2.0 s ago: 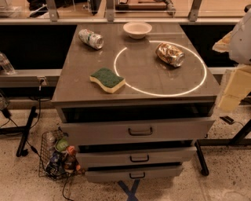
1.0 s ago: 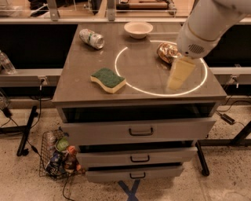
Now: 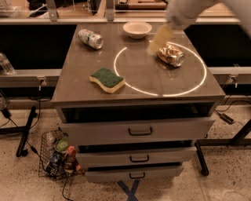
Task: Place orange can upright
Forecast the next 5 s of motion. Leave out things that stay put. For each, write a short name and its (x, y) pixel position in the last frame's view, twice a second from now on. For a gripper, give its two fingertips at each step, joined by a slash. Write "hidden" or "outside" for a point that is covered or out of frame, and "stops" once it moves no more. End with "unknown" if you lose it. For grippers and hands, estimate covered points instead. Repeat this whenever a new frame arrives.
orange can: (170, 55) (170, 55) (170, 55) (170, 55) (170, 55) (170, 55) (170, 55) (172, 54) (171, 51) (169, 45) (166, 38)
robot gripper: (151, 52)/(166, 22) (180, 43)/(195, 19) (182, 41)/(197, 19) (172, 41)/(185, 21) (164, 46)/(178, 28) (161, 54)/(176, 36) (157, 60)/(173, 42) (161, 59)/(172, 47) (161, 56)/(171, 45) (159, 49)/(168, 39) (157, 41)/(165, 31)

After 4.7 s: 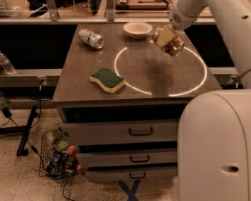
orange can: (168, 42) (166, 36) (165, 34) (167, 36) (170, 40) (169, 41) (169, 43) (171, 50) (173, 53) (174, 53) (175, 52)
robot gripper: (159, 45)/(167, 35) (156, 38)/(164, 29) (157, 36)/(163, 28) (159, 36)/(164, 29) (163, 40)/(167, 32) (162, 42)/(166, 34) (162, 44)/(165, 37) (165, 52)/(168, 44) (168, 57)/(173, 47) (170, 57)/(174, 47) (171, 60)/(179, 45)

